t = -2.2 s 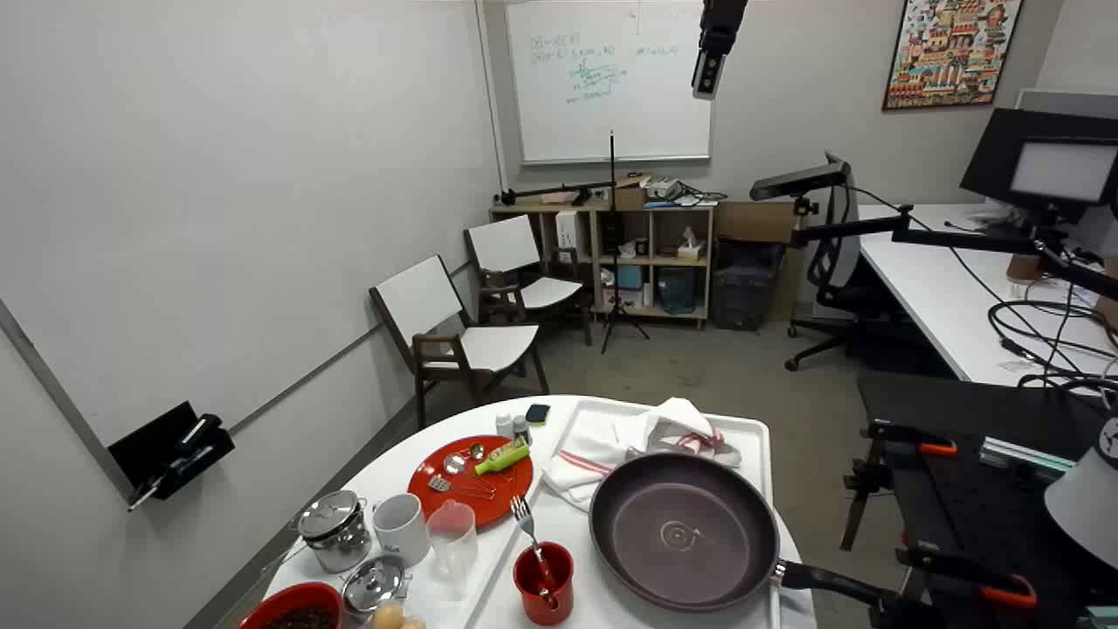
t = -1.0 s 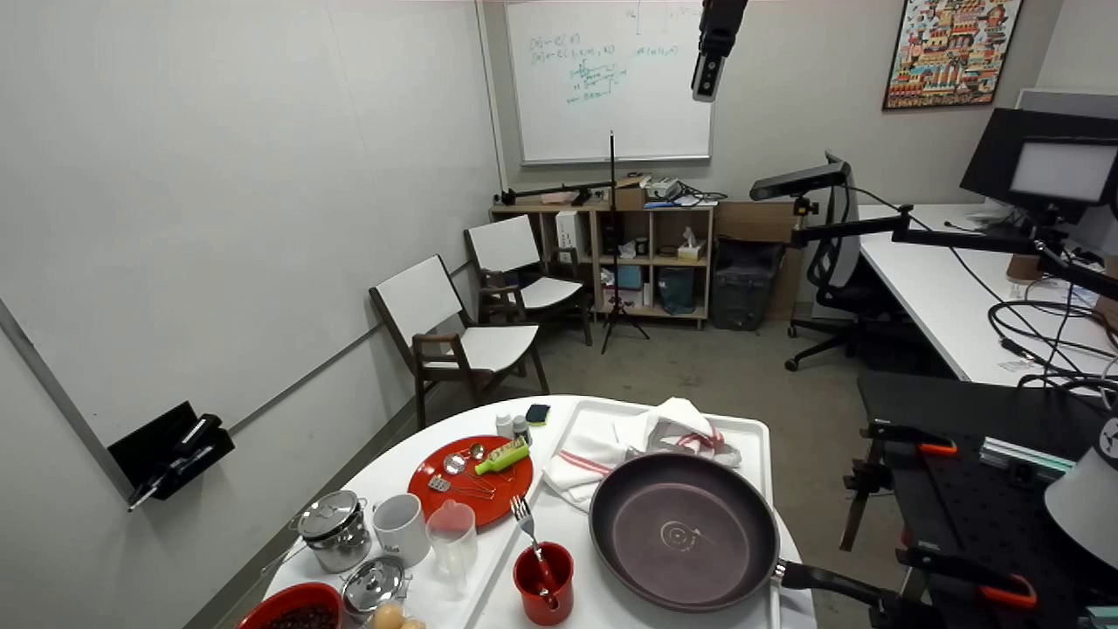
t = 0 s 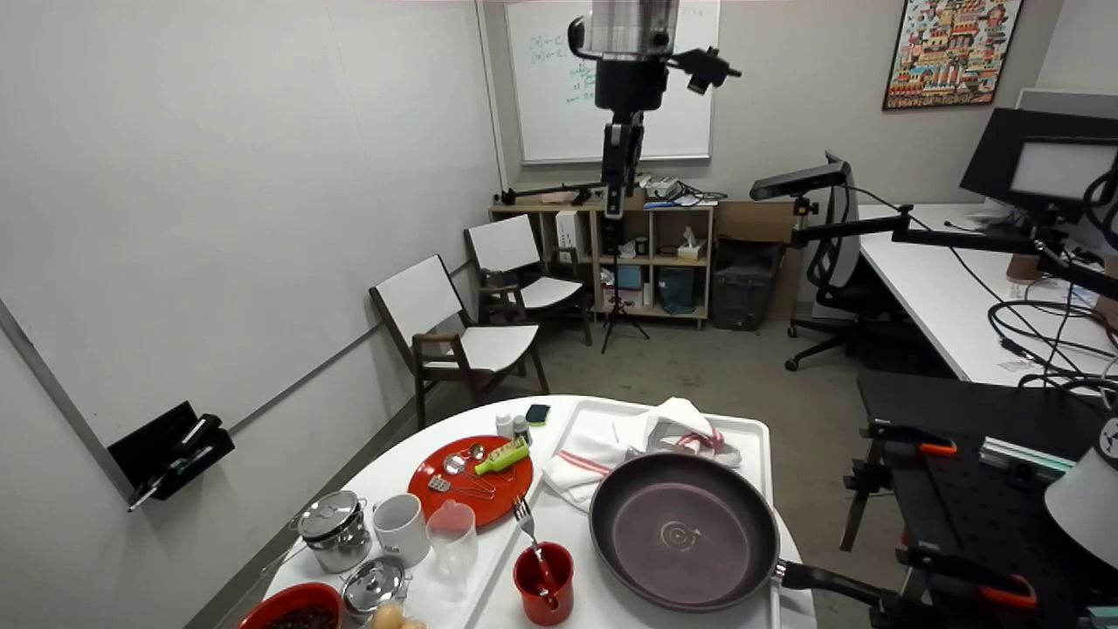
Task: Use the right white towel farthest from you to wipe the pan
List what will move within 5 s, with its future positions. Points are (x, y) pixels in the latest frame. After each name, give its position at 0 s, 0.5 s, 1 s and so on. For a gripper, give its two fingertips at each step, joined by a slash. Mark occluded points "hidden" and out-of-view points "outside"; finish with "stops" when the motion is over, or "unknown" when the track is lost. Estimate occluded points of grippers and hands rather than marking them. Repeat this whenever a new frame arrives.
gripper: (623, 196)/(612, 217) (585, 254)/(571, 279) (568, 299)/(551, 324) (578, 324)/(559, 345) (594, 349)/(575, 370) (597, 369)/(578, 390) (591, 369)/(571, 391) (590, 369)/(570, 390) (594, 374)/(574, 395) (598, 395)/(579, 418) (604, 411)/(587, 435)

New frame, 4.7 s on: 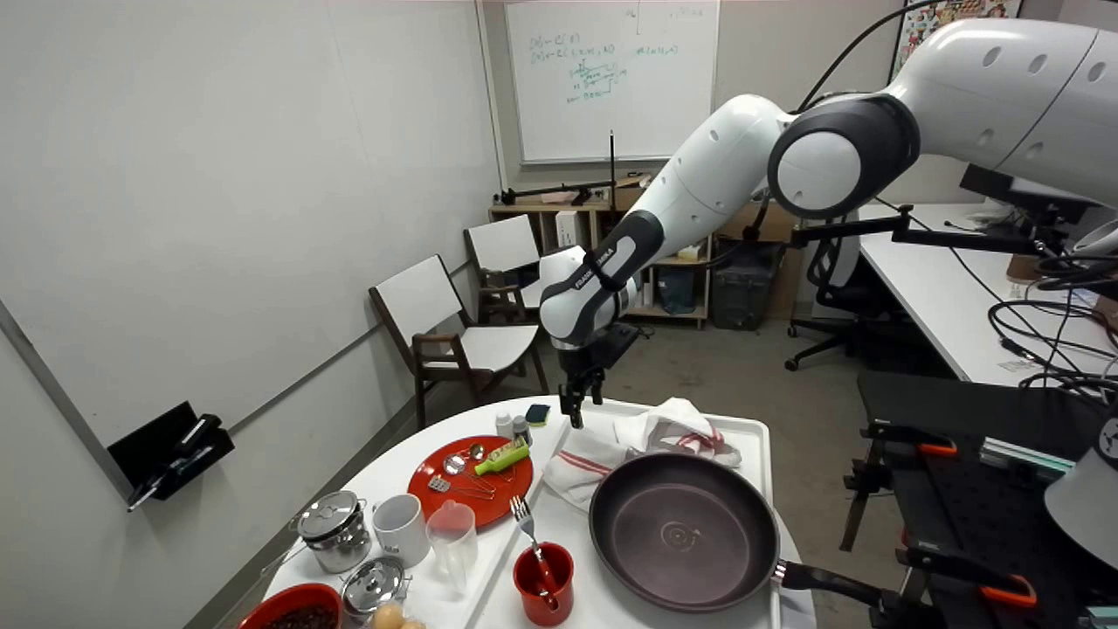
gripper: (599, 403)/(580, 426) (608, 413)/(591, 437) (612, 426)/(598, 450) (601, 435)/(591, 459) (603, 444)/(593, 469) (609, 437)/(598, 462) (609, 436)/(597, 462) (606, 441)/(594, 468) (606, 446)/(597, 466) (603, 454)/(601, 457) (600, 451)/(599, 453)

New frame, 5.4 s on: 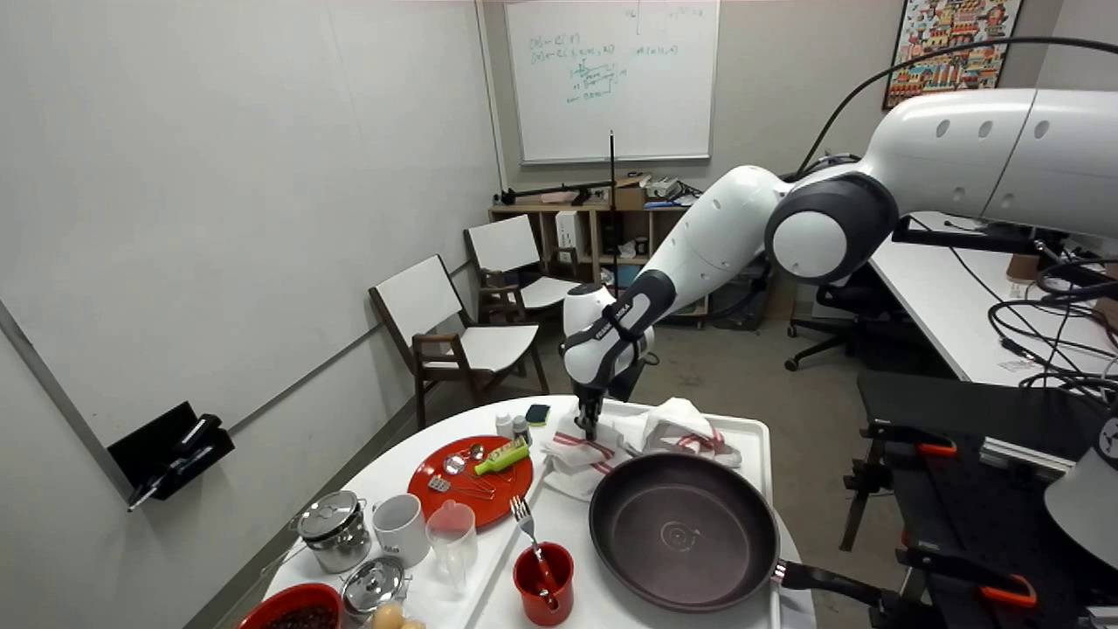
white towel with red stripes: (585, 451) (587, 447) (589, 443) (595, 443) (620, 458) (674, 471) (723, 490) (716, 489) (700, 486) (683, 489) (678, 497)
gripper: (593, 434)/(592, 436) (585, 422)/(584, 424) (591, 418)/(590, 420) (600, 422)/(600, 424) (629, 439)/(629, 442) (686, 448)/(687, 452) (730, 464)/(731, 468) (739, 479)/(741, 483) (699, 456)/(701, 460) (682, 471)/(684, 474) (678, 475)/(679, 478)

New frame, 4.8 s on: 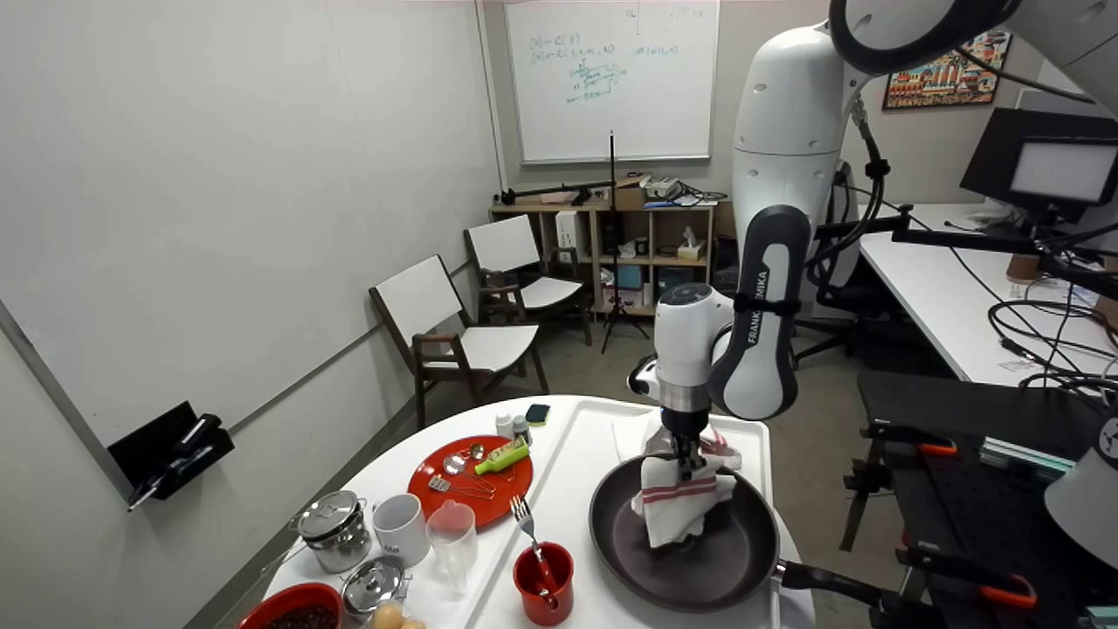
white towel with red stripes: (680, 496) (675, 498) (674, 498) (674, 499) (673, 501) (668, 505) (661, 512) (659, 498) (667, 481) (672, 482) (682, 517)
gripper: (681, 474)/(682, 477) (674, 475)/(675, 478) (674, 475)/(675, 478) (674, 475)/(675, 478) (673, 475)/(674, 478) (665, 494)/(666, 497) (653, 508)/(654, 511) (642, 491)/(643, 494) (655, 470)/(656, 473) (659, 473)/(660, 476) (669, 508)/(671, 511)

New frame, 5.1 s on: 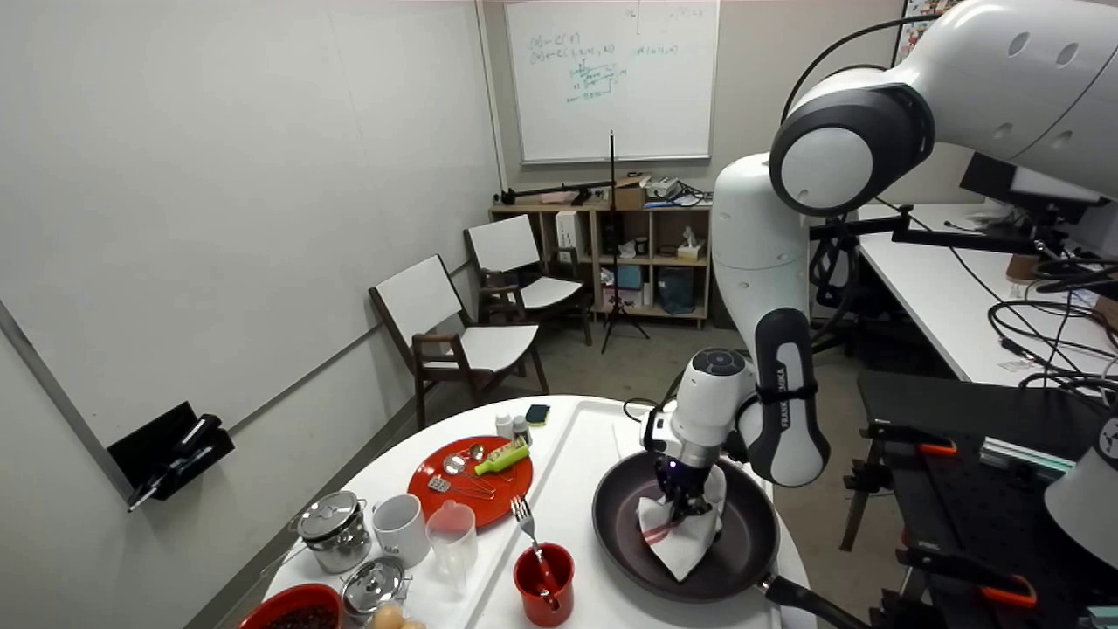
white towel with red stripes: (683, 522) (682, 565) (693, 587) (713, 578) (731, 550) (735, 529) (732, 514) (721, 487) (714, 478) (690, 498) (668, 518)
dark frying pan: (690, 528) (688, 540) (688, 546) (689, 539) (692, 523) (693, 509) (693, 498) stops
gripper: (668, 513)/(671, 516) (667, 561)/(670, 563) (682, 597)/(687, 600) (699, 584)/(703, 587) (727, 545)/(731, 548) (728, 520)/(731, 523) (725, 512)/(727, 515) (711, 480)/(713, 483) (706, 469)/(707, 472) (679, 485)/(681, 488) (652, 519)/(654, 522)

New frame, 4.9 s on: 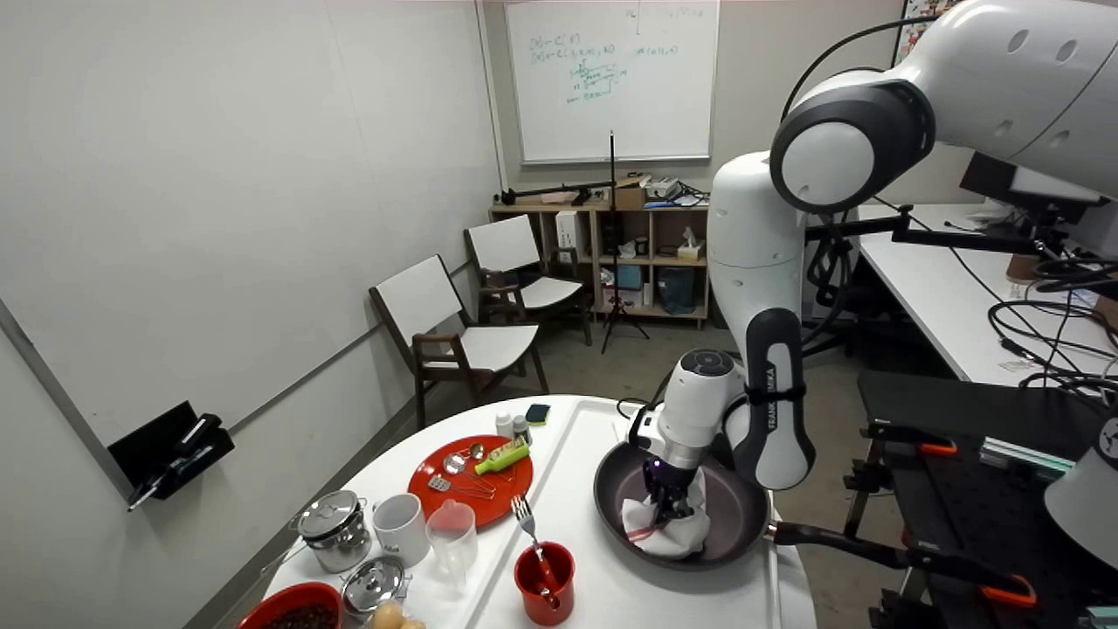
white towel with red stripes: (667, 519) (672, 509) (692, 472) (678, 492) (659, 522) (665, 496) (678, 468) (664, 494) (650, 519) (665, 527) (690, 523)
gripper: (653, 516)/(656, 519) (658, 504)/(660, 507) (681, 467)/(683, 470) (666, 484)/(668, 487) (643, 520)/(646, 523) (652, 485)/(653, 488) (665, 458)/(667, 460) (631, 478)/(633, 481) (628, 511)/(630, 514) (650, 525)/(652, 528) (675, 513)/(678, 516)

